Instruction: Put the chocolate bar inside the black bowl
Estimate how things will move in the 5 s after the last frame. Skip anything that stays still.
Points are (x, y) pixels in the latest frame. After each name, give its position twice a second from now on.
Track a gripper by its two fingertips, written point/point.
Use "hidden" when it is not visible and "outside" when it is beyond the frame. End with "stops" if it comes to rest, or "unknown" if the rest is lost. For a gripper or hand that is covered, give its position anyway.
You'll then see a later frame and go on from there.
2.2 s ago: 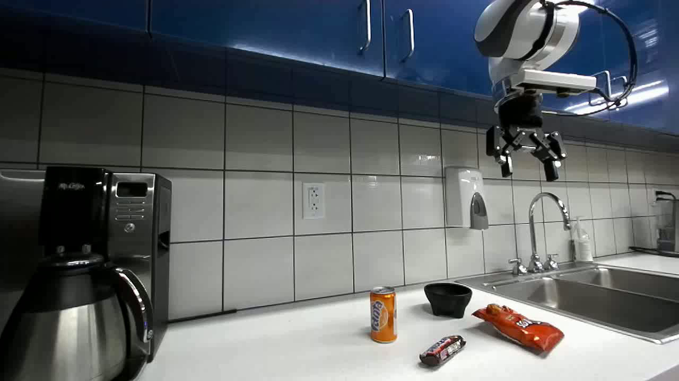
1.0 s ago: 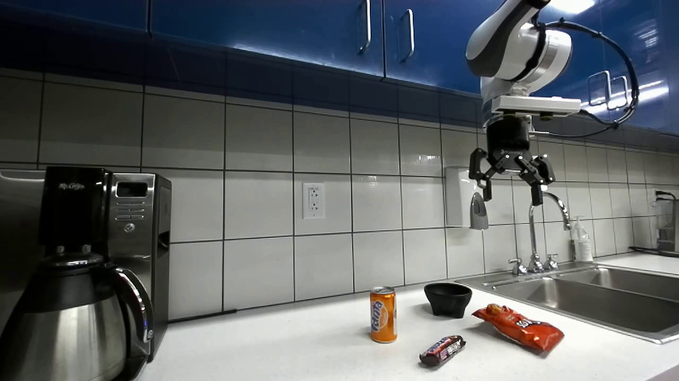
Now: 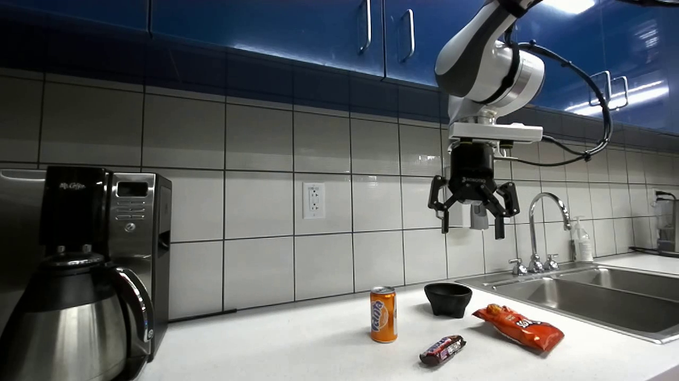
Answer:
chocolate bar in dark wrapper: (442, 350) (442, 350) (442, 350) (442, 350) (442, 350) (442, 350) (442, 350) (442, 350) (442, 350) (438, 342) (433, 332)
gripper: (498, 238)/(449, 233) (492, 264)/(440, 257) (481, 292)/(431, 283) (472, 311)/(423, 302) (462, 320)/(414, 311) (461, 331)/(414, 322) (462, 341)/(414, 331) (466, 349)/(417, 338) (458, 356)/(424, 347) (440, 349)/(427, 345) (435, 338)/(424, 334)

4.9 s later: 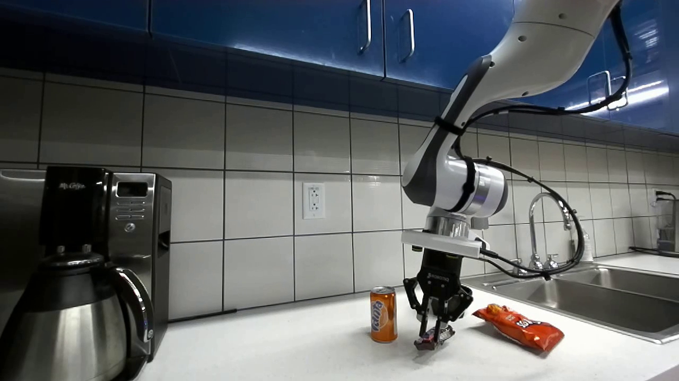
chocolate bar in dark wrapper: (434, 337) (432, 319) (438, 304) (453, 290) (469, 278) (473, 269) (466, 272) (460, 278) (454, 283) (450, 288) (448, 290)
gripper: (435, 341)/(424, 337) (433, 323)/(423, 319) (439, 306)/(429, 302) (452, 292)/(443, 289) (471, 281)/(461, 278) (475, 271)/(466, 268) (469, 274)/(460, 271) (460, 275)/(452, 272) (456, 282)/(448, 280) (457, 285)/(443, 281) (466, 281)/(433, 272)

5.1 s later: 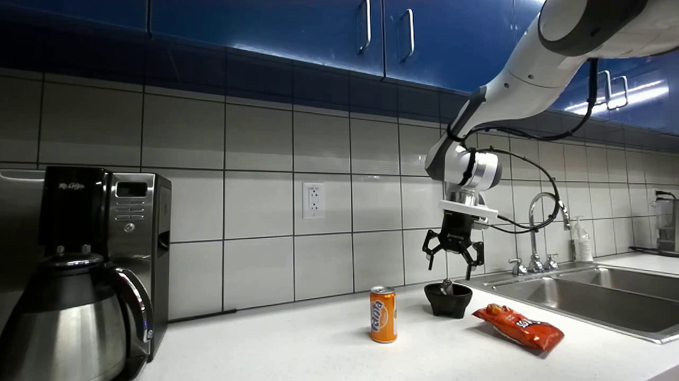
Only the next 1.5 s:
gripper: (466, 281)/(432, 271) (473, 280)/(438, 271) (491, 284)/(453, 273) (526, 299)/(483, 288)

